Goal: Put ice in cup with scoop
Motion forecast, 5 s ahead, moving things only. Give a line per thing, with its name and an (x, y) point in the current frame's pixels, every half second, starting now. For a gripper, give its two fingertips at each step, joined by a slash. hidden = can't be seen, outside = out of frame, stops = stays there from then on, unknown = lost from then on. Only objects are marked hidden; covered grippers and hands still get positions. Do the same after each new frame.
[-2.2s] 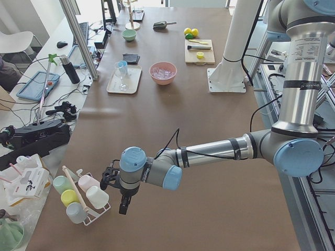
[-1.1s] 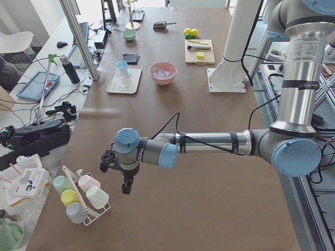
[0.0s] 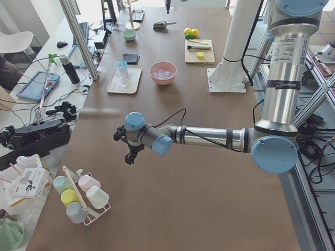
metal scoop: (162, 25) (162, 25) (162, 25) (162, 25) (162, 25) (162, 25) (162, 25) (160, 24) (154, 21) (148, 18) (146, 21)
robot's left gripper: (132, 161)/(142, 148) (131, 138)/(145, 131) (138, 112)/(152, 109) (149, 100)/(161, 100) (155, 92)/(167, 93) (154, 87)/(166, 88) stops
robot's right gripper: (168, 17)/(169, 12) (169, 24)/(170, 19) (172, 27)/(173, 22) (173, 28)/(173, 24) (173, 28)/(174, 25) (173, 29)/(174, 26) (174, 29)/(174, 28) (169, 23)/(168, 22) (162, 17)/(161, 16) (159, 18)/(158, 17) (159, 19)/(157, 18)

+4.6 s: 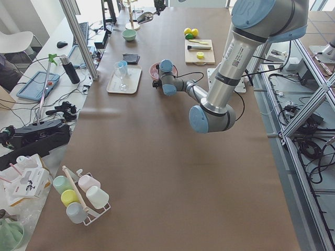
metal scoop: (147, 17) (146, 22) (148, 28) (153, 34) (158, 40) (164, 44) (165, 48) (165, 52) (164, 55) (161, 62) (160, 65)
robot's right gripper: (158, 18)/(157, 17) (159, 19)/(157, 18) (158, 23)/(156, 22) (161, 28)/(159, 28) (165, 30)/(162, 29) (169, 32)/(166, 32) (170, 35)/(168, 34) (169, 38)/(166, 38) (168, 43)/(165, 43) (165, 49)/(163, 49) (165, 52)/(163, 52)

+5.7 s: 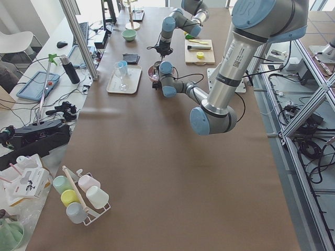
metal scoop: (159, 67) (159, 68) (159, 68) (158, 66) (157, 65) (148, 57) (137, 48) (131, 48) (128, 51) (130, 52) (131, 51)
robot's left gripper: (156, 89)/(168, 89) (156, 89)/(168, 89) (156, 89)/(168, 89) (156, 90)/(167, 89) (155, 91)/(167, 90) (156, 90)/(167, 90) (155, 90)/(167, 89) (154, 92)/(166, 91) (152, 98)/(164, 95) (145, 102)/(158, 97) (133, 114)/(146, 106)
robot's right gripper: (164, 58)/(162, 57) (166, 62)/(163, 61) (167, 62)/(164, 62) (167, 63)/(165, 63) (168, 63)/(166, 62) (162, 56)/(160, 55) (152, 46)/(150, 45) (145, 46)/(143, 45) (143, 49)/(142, 48) (145, 47)/(143, 46) (146, 45)/(144, 44)

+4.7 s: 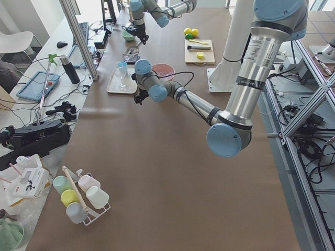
metal scoop: (131, 52) (131, 51) (130, 50) (129, 50) (128, 50) (128, 48) (132, 40) (137, 33) (148, 23) (155, 22) (159, 27)
robot's left gripper: (140, 106)/(152, 100) (128, 124)/(141, 115) (128, 153)/(138, 139) (134, 180)/(142, 163) (133, 190)/(140, 171) (134, 183)/(140, 164) (135, 181)/(140, 163) (141, 189)/(145, 170) stops
robot's right gripper: (146, 46)/(144, 45) (145, 44)/(143, 43) (143, 43)/(141, 42) (141, 41)/(139, 40) (140, 40)/(138, 39) (138, 39)/(136, 38) (143, 36)/(141, 35) (156, 25)/(155, 24) (166, 24)/(166, 23) (169, 19)/(169, 17) (169, 14)/(169, 10)

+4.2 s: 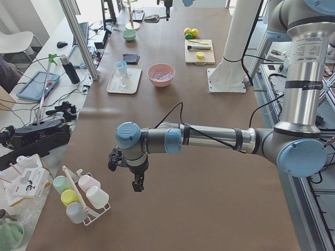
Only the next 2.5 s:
metal scoop: (153, 19) (157, 24) (160, 29) stops
robot's right gripper: (168, 23)/(168, 22) (169, 17)/(169, 13) (170, 12)/(170, 9) (171, 9)/(172, 6) (171, 8)/(172, 5) (172, 6)/(173, 3)

